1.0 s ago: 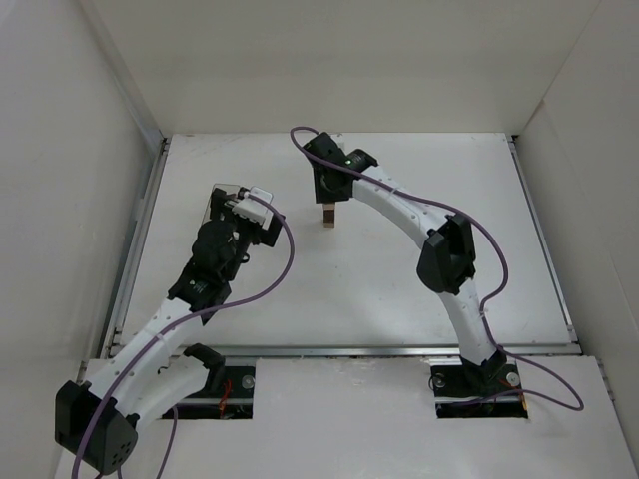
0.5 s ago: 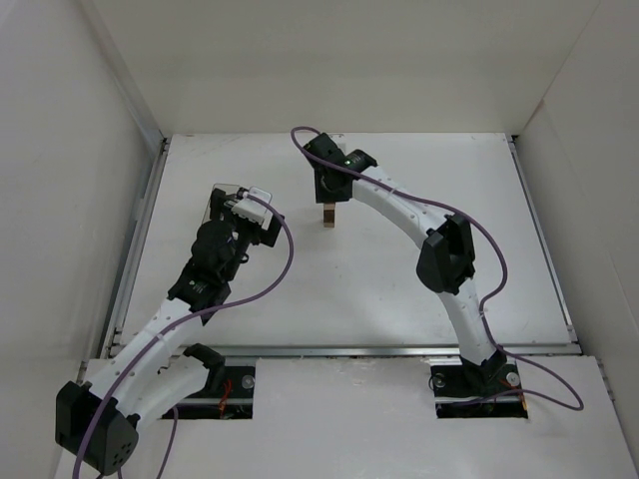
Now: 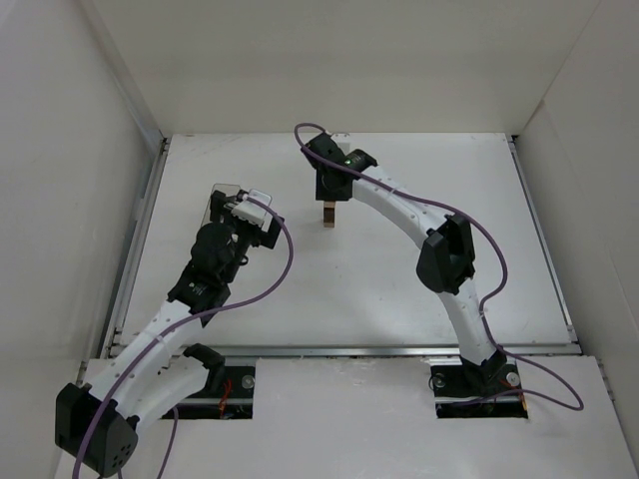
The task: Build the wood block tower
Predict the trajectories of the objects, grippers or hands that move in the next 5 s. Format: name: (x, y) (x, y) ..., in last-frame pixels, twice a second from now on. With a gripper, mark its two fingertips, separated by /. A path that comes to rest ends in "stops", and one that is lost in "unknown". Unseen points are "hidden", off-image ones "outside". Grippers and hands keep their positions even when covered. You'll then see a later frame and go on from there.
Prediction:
robot's right gripper: (325, 196)/(337, 196) (326, 196)/(337, 196) (326, 197)/(337, 197) (326, 197)/(337, 197) (323, 198)/(340, 198) (320, 204)/(337, 205) (321, 206)/(337, 207) (322, 206)/(336, 206) (323, 205)/(338, 205) (320, 202)/(353, 203) (464, 122)/(496, 143)

